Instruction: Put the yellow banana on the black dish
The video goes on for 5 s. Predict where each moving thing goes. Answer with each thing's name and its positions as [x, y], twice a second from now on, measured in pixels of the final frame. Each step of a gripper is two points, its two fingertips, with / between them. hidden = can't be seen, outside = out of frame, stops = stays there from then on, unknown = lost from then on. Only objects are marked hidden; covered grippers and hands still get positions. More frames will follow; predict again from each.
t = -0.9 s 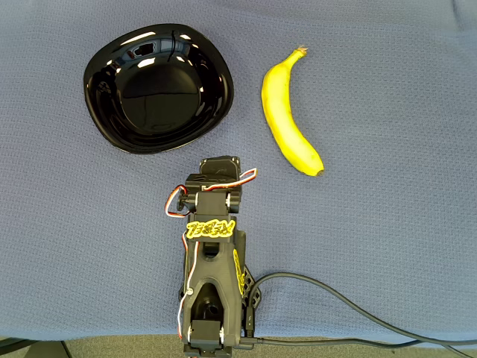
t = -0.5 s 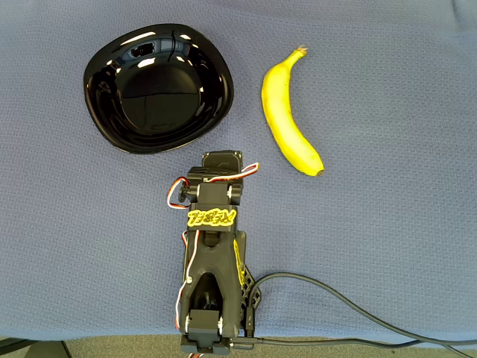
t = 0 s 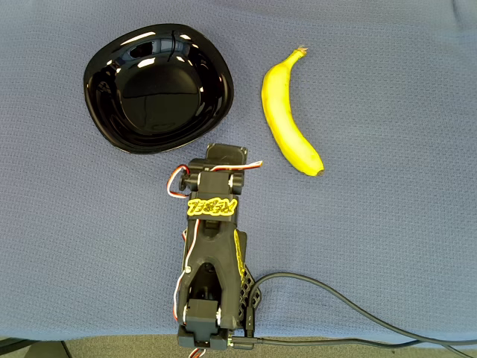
yellow banana: [285, 116] [285, 116] [285, 116] [285, 116] [285, 116] [285, 116] [285, 116] [271, 109] [252, 99] [189, 103] [168, 98]
black robot gripper: [221, 160]/[230, 161] [231, 147]/[247, 148] [240, 133]/[264, 136] [247, 111]/[288, 114] [255, 104]/[301, 107] [260, 103]/[301, 105] [263, 102]/[292, 105] [247, 94]/[276, 96] [227, 84]/[259, 85] [168, 92]/[197, 87] [147, 88]/[177, 82]

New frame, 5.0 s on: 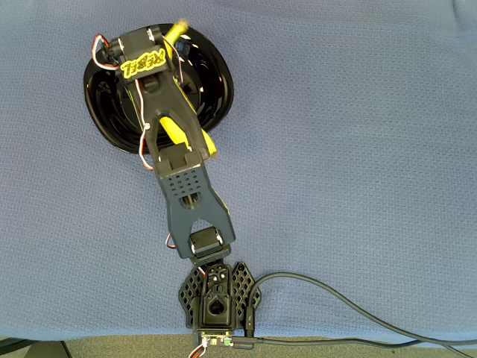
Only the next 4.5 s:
yellow banana: [168, 98] [164, 97] [162, 97] [162, 98] [156, 97] [160, 98] [165, 98] stops
black robot gripper: [147, 88]/[177, 82] [144, 87]/[173, 81] [142, 87]/[172, 81] [142, 88]/[173, 81] [137, 88]/[172, 80] [130, 84]/[171, 72] [165, 68]/[191, 55] [206, 90]/[217, 82] [224, 134]/[233, 131] [230, 154]/[238, 153]

